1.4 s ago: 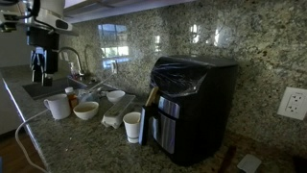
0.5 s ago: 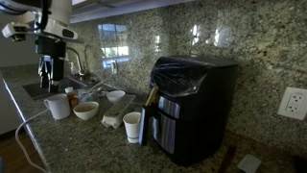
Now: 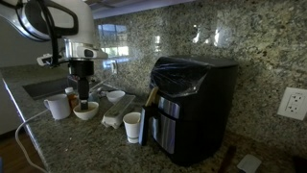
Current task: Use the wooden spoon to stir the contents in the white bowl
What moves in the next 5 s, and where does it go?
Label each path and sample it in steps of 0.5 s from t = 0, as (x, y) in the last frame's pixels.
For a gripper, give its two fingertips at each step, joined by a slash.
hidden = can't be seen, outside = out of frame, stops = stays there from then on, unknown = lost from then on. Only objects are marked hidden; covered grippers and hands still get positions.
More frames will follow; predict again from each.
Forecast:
gripper: (85, 109)/(84, 102) (102, 114)/(107, 105) (114, 111)/(124, 102) (116, 112)/(129, 102) (116, 112)/(128, 102) (121, 114)/(133, 103) (134, 116)/(143, 103) (140, 114)/(144, 101) stops

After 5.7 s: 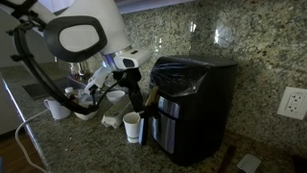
gripper: (145, 116)/(141, 102) (148, 111)/(139, 99) (151, 109)/(139, 98) (152, 108)/(138, 97) (153, 108)/(138, 97) (155, 106)/(140, 95) (157, 105)/(141, 94) (155, 105)/(146, 99) (152, 101)/(149, 100) stops

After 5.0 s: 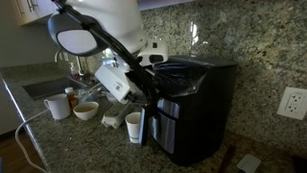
wooden spoon: (144, 114) (144, 113) (145, 109) (146, 107) (146, 109) (146, 111) stops
gripper: (153, 101)/(150, 99) (153, 97)/(150, 95) (152, 88)/(150, 86) (153, 77)/(150, 76) (155, 74)/(152, 72) (157, 88)/(145, 79) (160, 97)/(143, 85) (162, 99)/(146, 88) (162, 98)/(151, 91) (157, 95)/(154, 93) (157, 95)/(154, 93)

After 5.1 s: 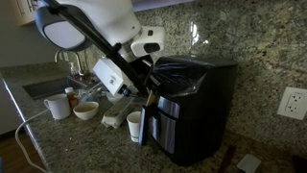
wooden spoon: (146, 111) (147, 109) (149, 103) (151, 98) (153, 94) (155, 90) (153, 84) (145, 74) (132, 69) (116, 70) (106, 74)
gripper: (157, 95)/(154, 93) (159, 90)/(156, 88) (164, 79)/(161, 77) (168, 74)/(165, 72) (169, 72)/(166, 70) (170, 72)/(167, 70) (185, 53)/(182, 51) (181, 49)/(178, 46) (162, 47)/(161, 44) (144, 51)/(142, 48) (125, 60)/(124, 57)

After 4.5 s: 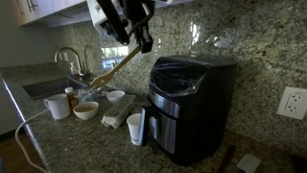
wooden spoon: (115, 70) (105, 75) (98, 78) (94, 78) (85, 79) (82, 81) (80, 84) (86, 85) (94, 88) (97, 89) (100, 90)
gripper: (142, 51)/(141, 48) (125, 60)/(124, 57) (125, 61)/(124, 59) (120, 61)/(119, 59) (110, 63)/(108, 61) (103, 68)/(102, 66) (101, 69)/(99, 68) (105, 70)/(103, 68) (111, 71)/(109, 69) (114, 70)/(112, 69) (113, 71)/(111, 70)

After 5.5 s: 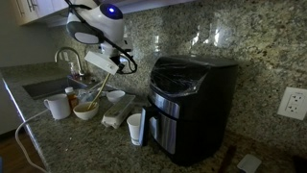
gripper: (114, 72)/(111, 71) (111, 74)/(109, 73) (108, 74)/(106, 73) (109, 75)/(107, 74) (112, 77)/(110, 76) (114, 73)/(112, 72) (109, 73)/(107, 72) (111, 76)/(108, 75) (111, 74)/(109, 74) (107, 73)/(104, 73) (109, 76)/(106, 75)

